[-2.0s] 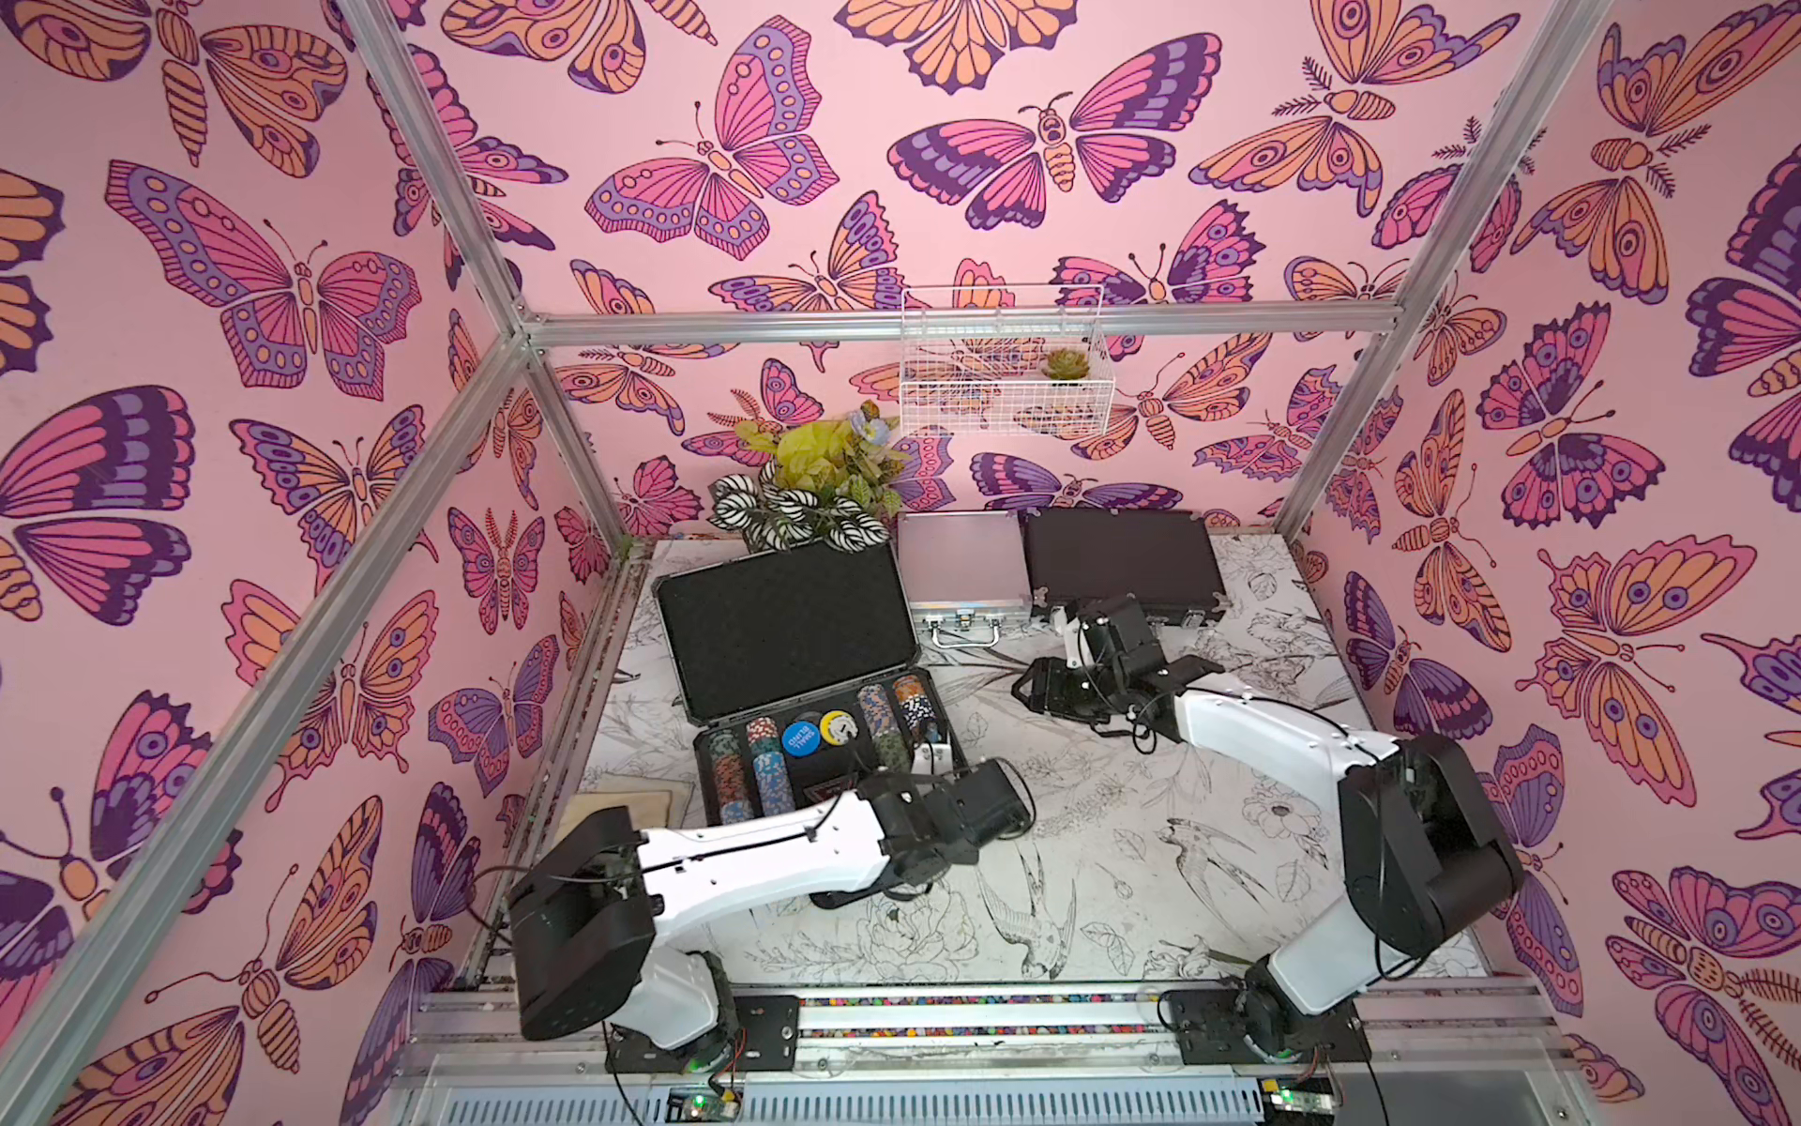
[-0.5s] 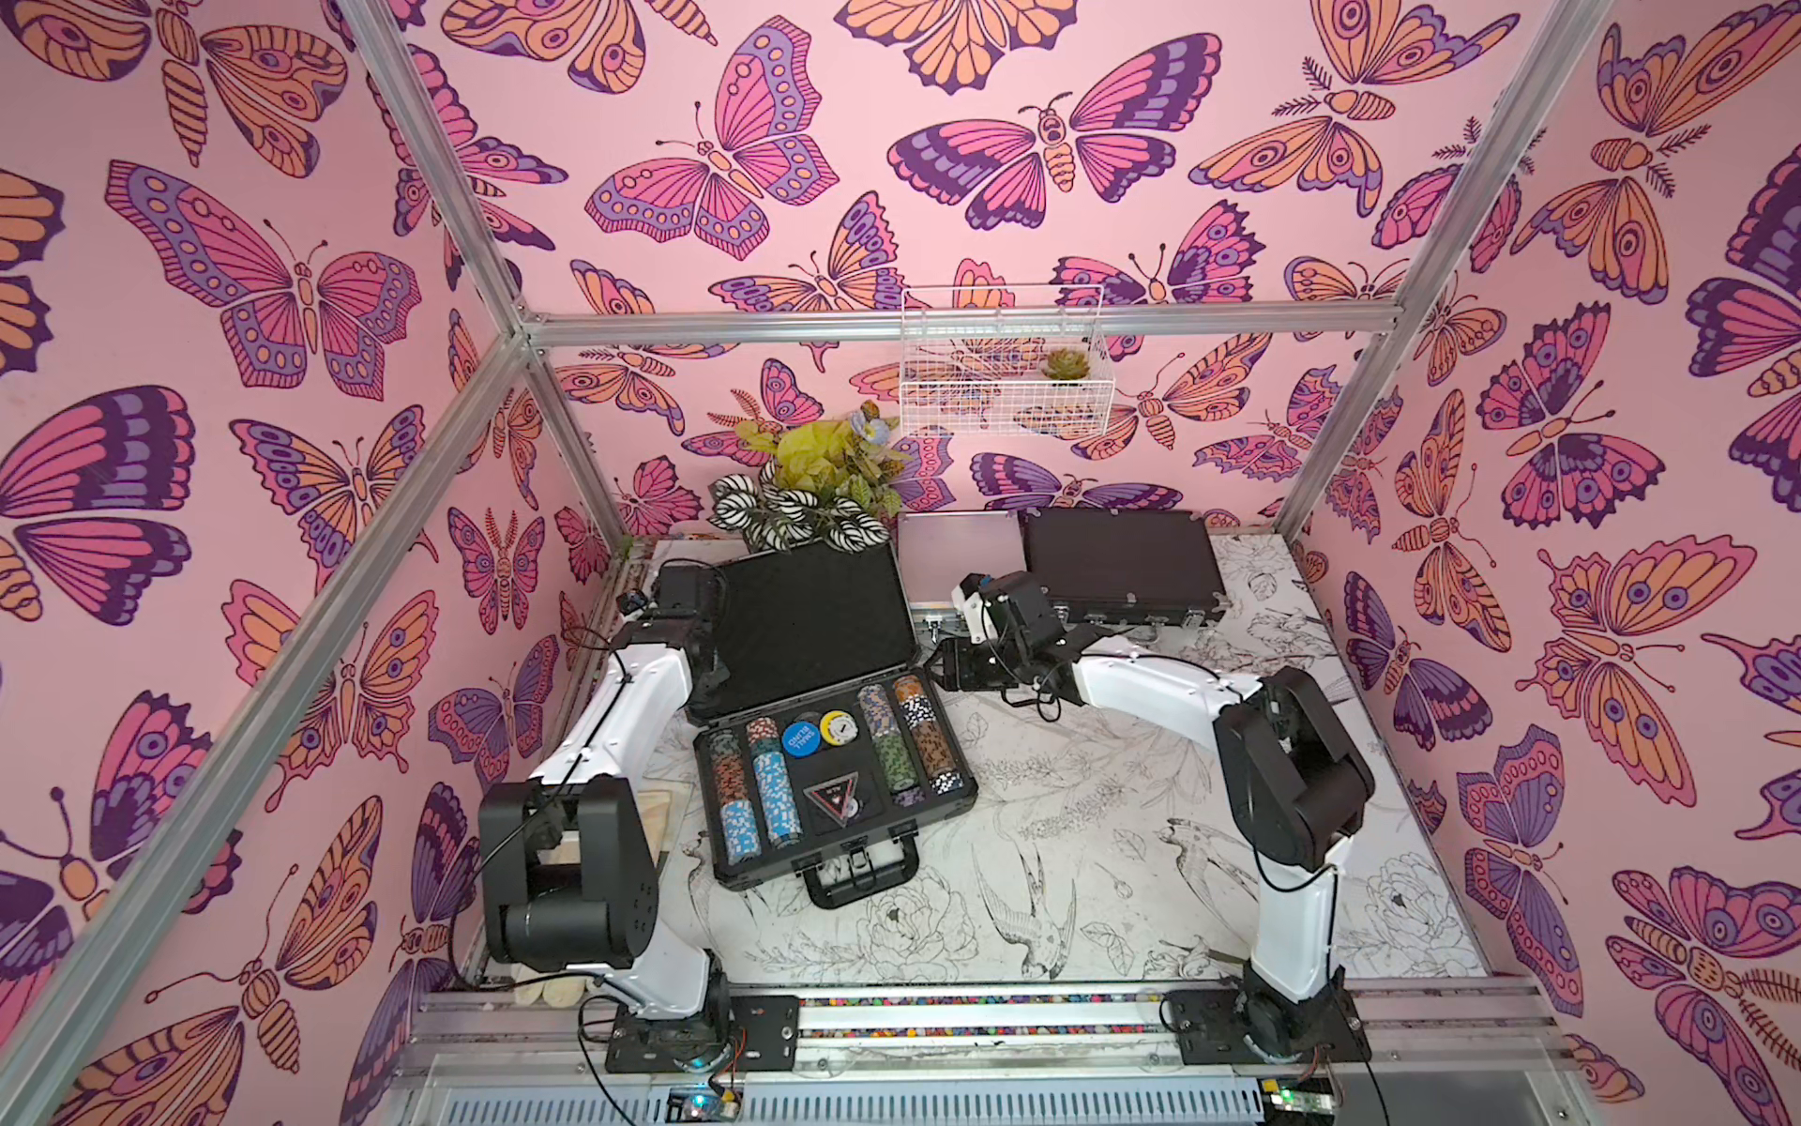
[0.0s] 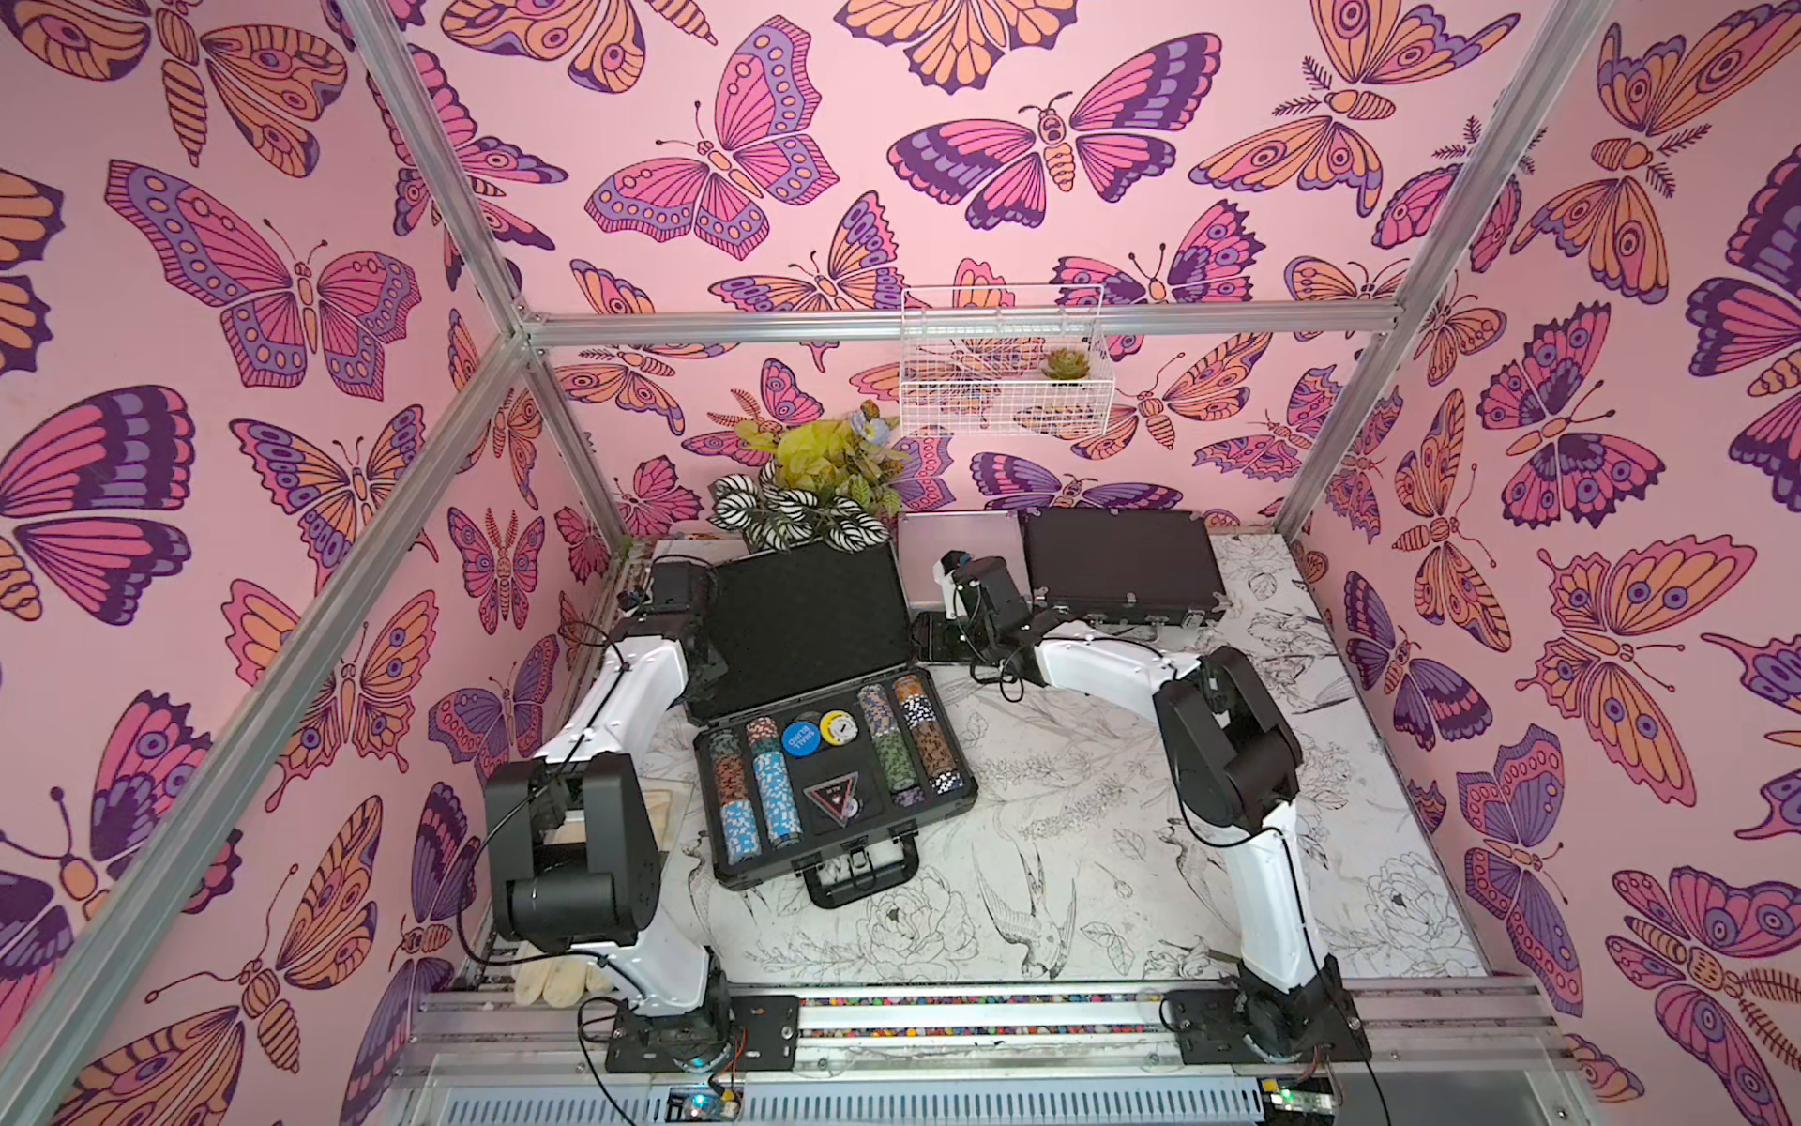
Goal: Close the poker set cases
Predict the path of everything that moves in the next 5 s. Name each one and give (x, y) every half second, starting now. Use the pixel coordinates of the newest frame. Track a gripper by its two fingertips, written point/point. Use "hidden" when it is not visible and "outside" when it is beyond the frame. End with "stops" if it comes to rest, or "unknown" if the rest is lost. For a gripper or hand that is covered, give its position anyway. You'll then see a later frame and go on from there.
dark grey poker case: (813, 715) (813, 715) (823, 717) (838, 720) (888, 712) (946, 700) (971, 695) stops
robot's left gripper: (665, 688)/(686, 676) (675, 693)/(693, 682) (681, 693)/(695, 684) (701, 694)/(714, 685) (728, 700)/(756, 685) (768, 693)/(801, 683) (814, 731)/(843, 726) (822, 730)/(850, 726) (830, 737)/(855, 733) (842, 740)/(858, 737) (847, 740)/(860, 737)
robot's right gripper: (902, 632)/(929, 633) (894, 635)/(909, 635) (907, 640)/(918, 639) (932, 654)/(943, 653) (987, 657)/(998, 658) (1061, 660)/(1071, 662) (1077, 660)/(1087, 661) (1068, 628)/(1092, 634) stops

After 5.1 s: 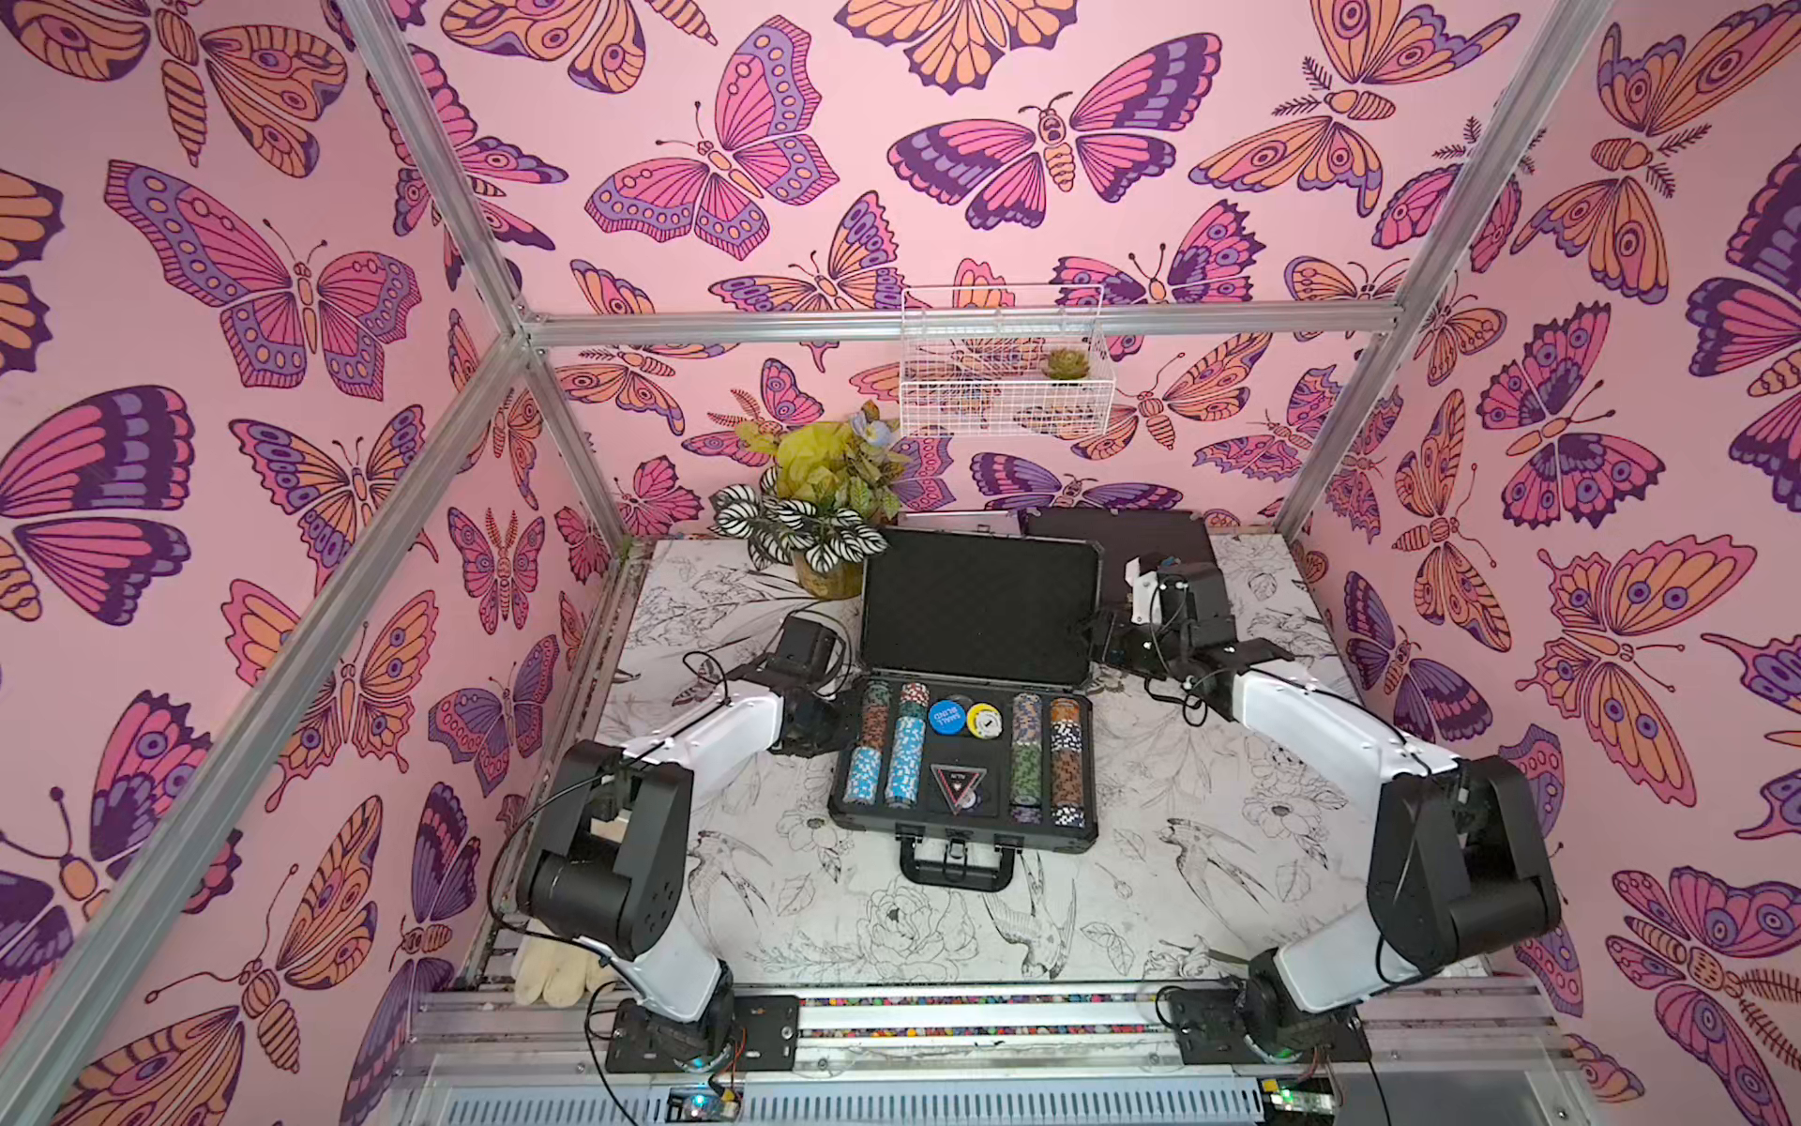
dark grey poker case: (971, 695) (989, 695) (1008, 695) stops
robot's left gripper: (848, 740)/(860, 737) (850, 741)/(860, 738) (881, 746)/(899, 741) (852, 745)/(885, 738) (866, 656)/(900, 651) (879, 592)/(902, 590) (893, 582)/(913, 580) (901, 574)/(919, 572) (907, 575)/(917, 574) (904, 579)/(914, 580) (900, 592)/(911, 593)
robot's right gripper: (1073, 629)/(1100, 639) (1062, 667)/(1090, 678) (1067, 674)/(1096, 685) (1071, 672)/(1101, 681) (1063, 665)/(1093, 673) (1056, 659)/(1085, 667) (1053, 658)/(1083, 667) (1053, 660)/(1083, 668) (1062, 665)/(1094, 673) (1124, 664)/(1164, 680) (1159, 666)/(1199, 690)

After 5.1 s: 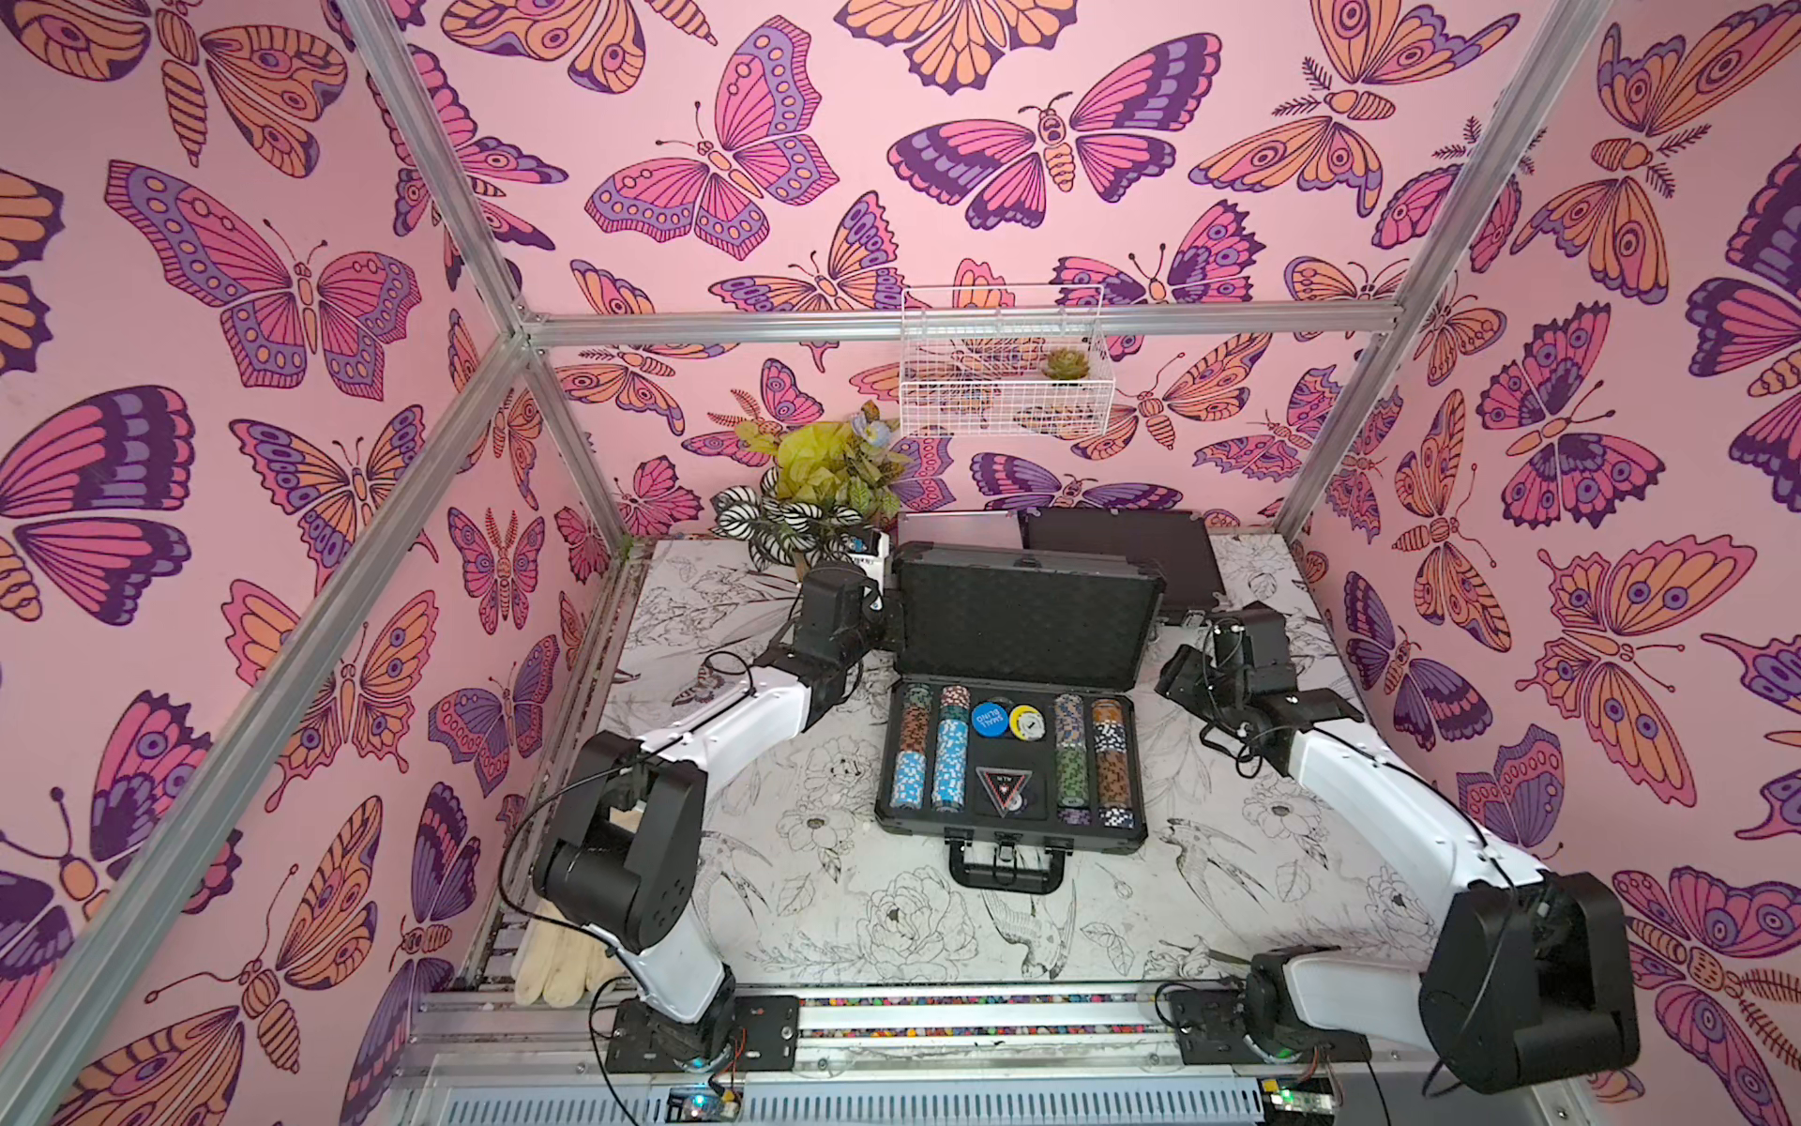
robot's left gripper: (899, 596)/(910, 598) (897, 608)/(908, 610) (895, 620)/(907, 622) (888, 669)/(912, 669) (887, 656)/(915, 655) (939, 570)/(963, 550) (959, 554)/(975, 529) (952, 537)/(961, 519) (953, 535)/(956, 527) (951, 533)/(953, 526) (948, 548)/(950, 542)
robot's right gripper: (1165, 665)/(1206, 690) (1175, 652)/(1214, 678) (1162, 624)/(1200, 647) (1157, 639)/(1193, 661) (1157, 644)/(1191, 666) (1097, 669)/(1131, 684) (1072, 673)/(1105, 687) (1071, 674)/(1103, 687) (1068, 676)/(1101, 689) (1077, 677)/(1112, 690) (1137, 663)/(1175, 680)

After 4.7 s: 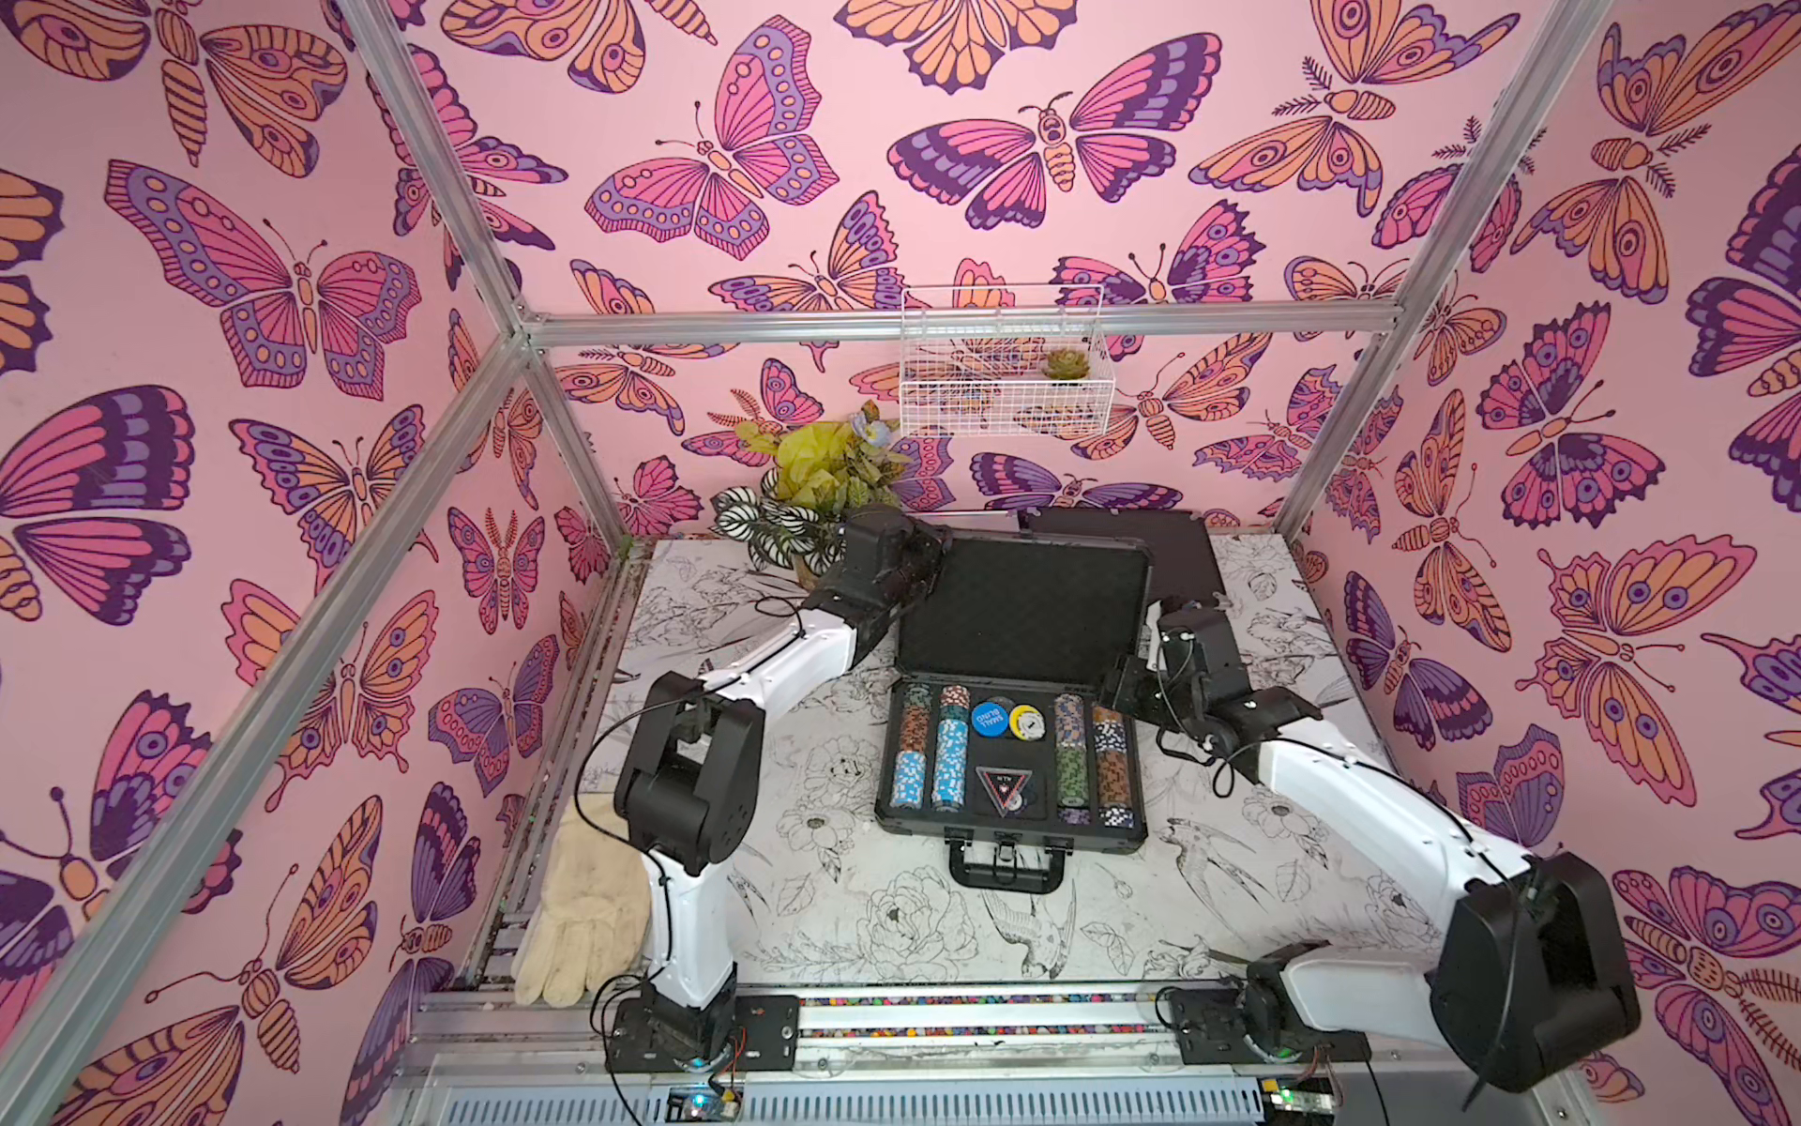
dark grey poker case: (1016, 695) (1019, 702) (1019, 715) (1019, 730) (1019, 741) (1019, 748) (1019, 747) (1019, 751) stops
robot's left gripper: (949, 537)/(951, 530) (947, 561)/(949, 555) (943, 598)/(944, 593) (936, 636)/(938, 629) (918, 681)/(929, 659) (860, 718)/(879, 691) (785, 725)/(813, 699) (812, 671)/(840, 650) (824, 670)/(852, 651) (853, 673)/(885, 661) (917, 710)/(948, 708)
robot's right gripper: (1093, 671)/(1129, 684) (1165, 668)/(1205, 688) (1189, 673)/(1232, 696) (1168, 668)/(1207, 689) (1159, 687)/(1197, 708) (1162, 699)/(1200, 721) (1151, 702)/(1188, 723) (1150, 714)/(1188, 735) (1158, 750)/(1198, 771) (1170, 753)/(1211, 773) (1137, 696)/(1177, 706)

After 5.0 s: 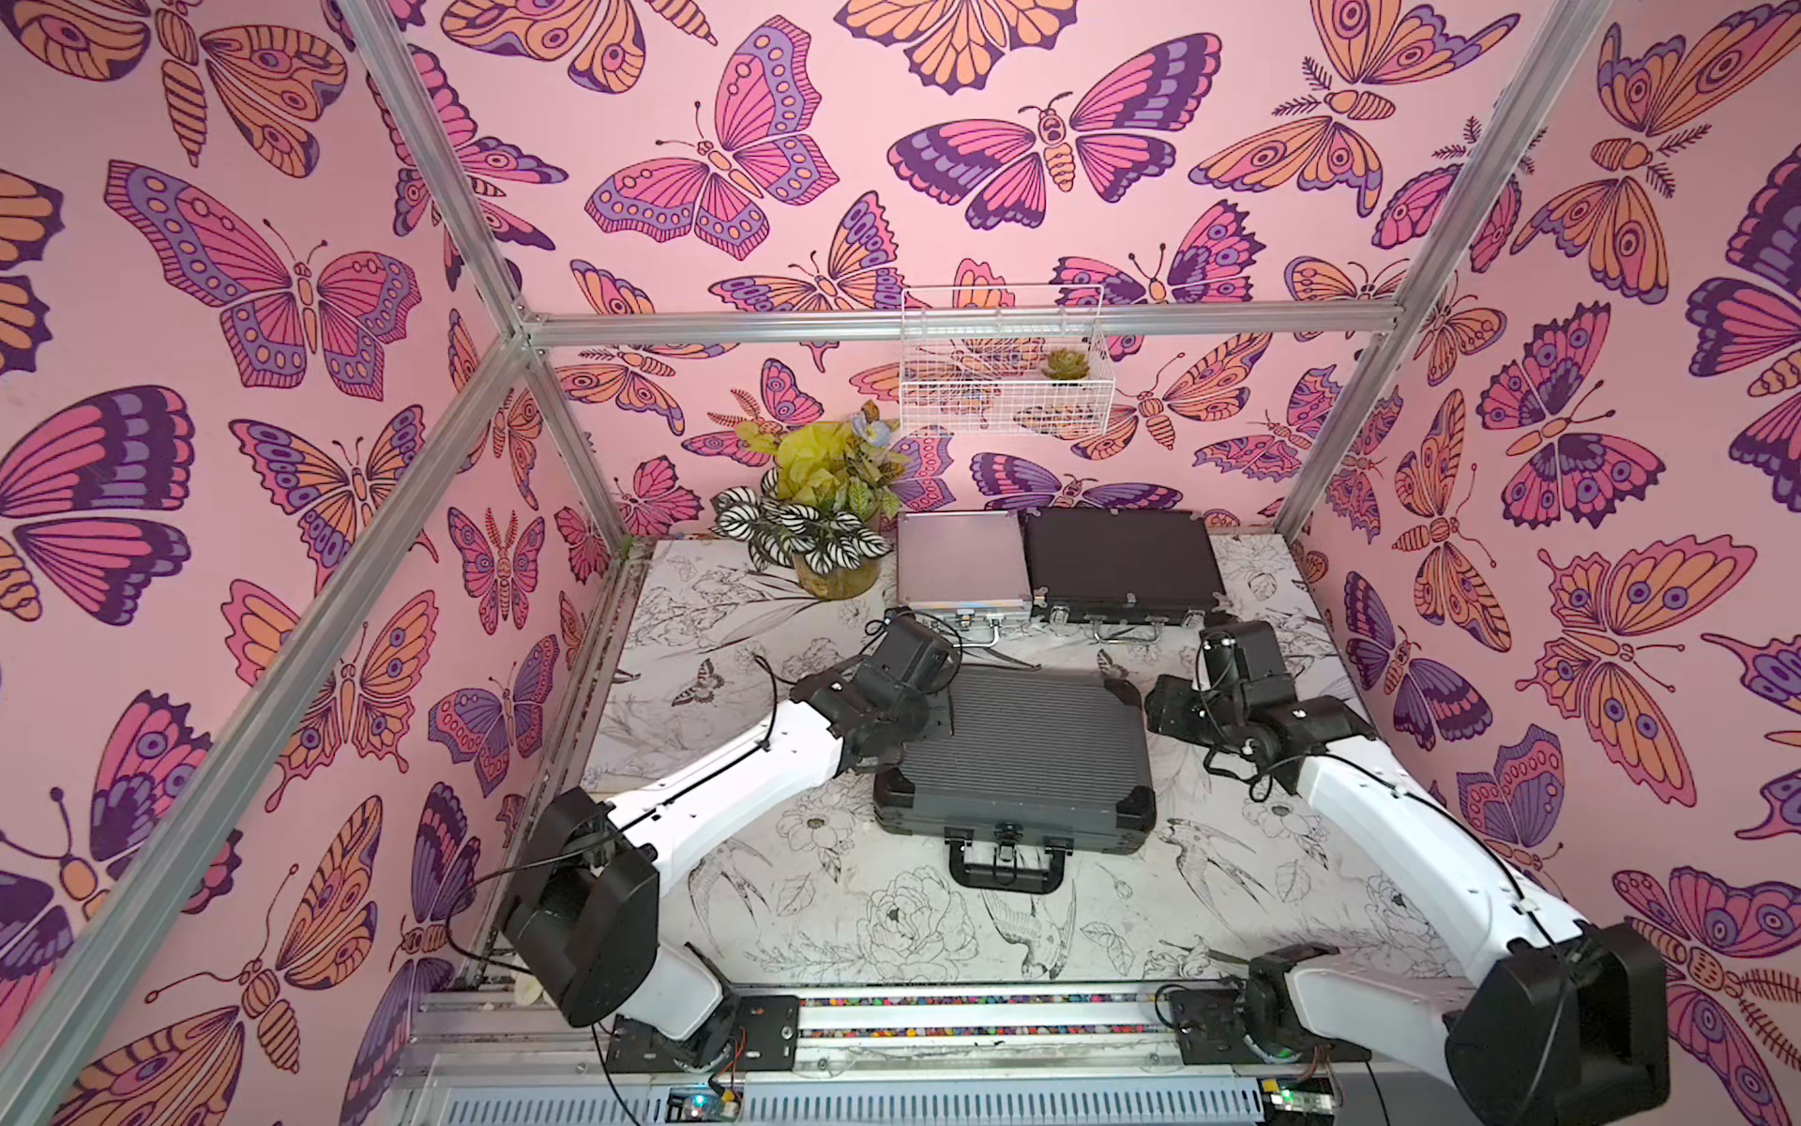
robot's left gripper: (915, 707)/(946, 704) (913, 741)/(942, 740) (910, 745)/(940, 743) (955, 821)/(993, 827) (972, 865)/(1016, 869) (988, 861)/(1030, 861) (996, 865)/(1037, 857) (980, 873)/(1039, 857) (992, 873)/(1048, 853) (986, 884)/(1043, 865) (993, 886)/(1053, 869)
robot's right gripper: (1145, 698)/(1185, 710) (1019, 729)/(1040, 724) (991, 765)/(1002, 762) (996, 761)/(1006, 759) stops

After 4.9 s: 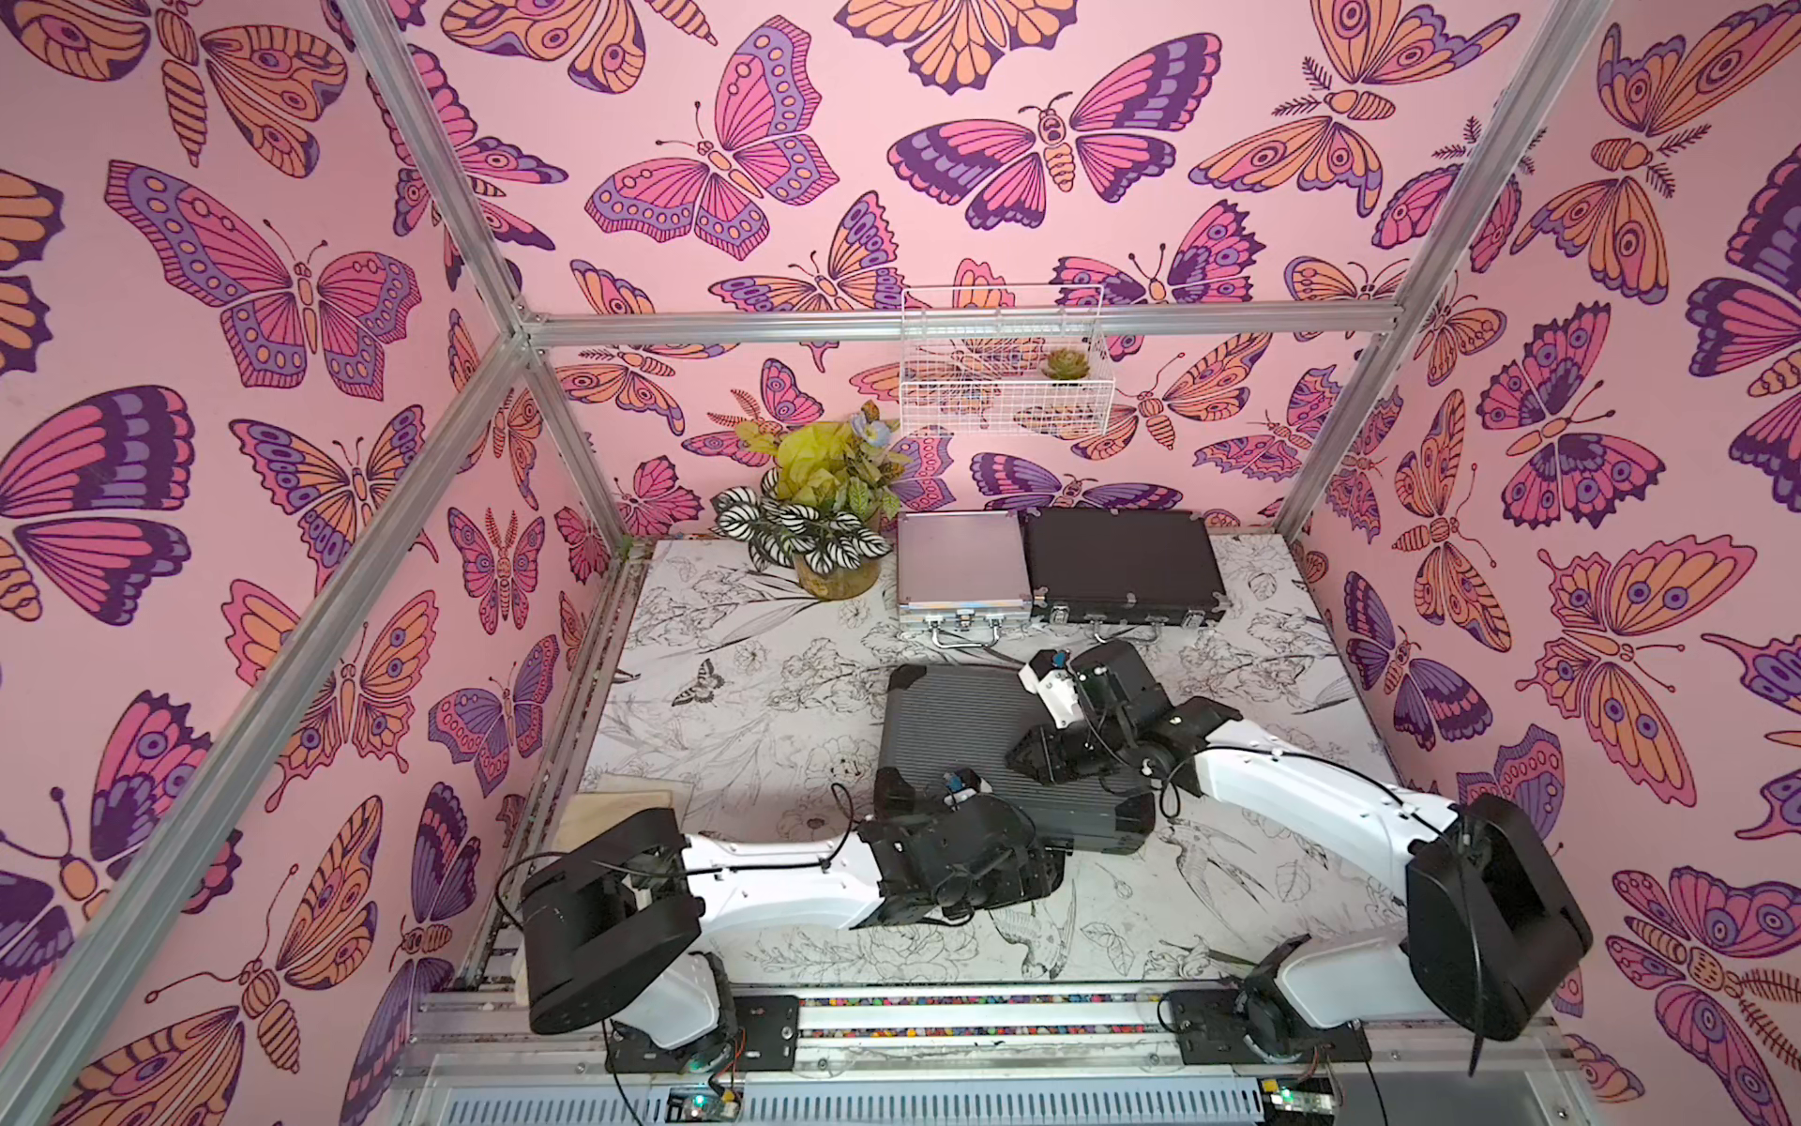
robot's left gripper: (992, 887)/(1052, 870) (1003, 885)/(1060, 862) (985, 890)/(1042, 867) (997, 901)/(1057, 879) (1006, 897)/(1062, 872) (993, 882)/(1047, 854) (998, 891)/(1054, 864) (1017, 881)/(1068, 852) (989, 859)/(1037, 837) (980, 845)/(1029, 834) (985, 859)/(1038, 855)

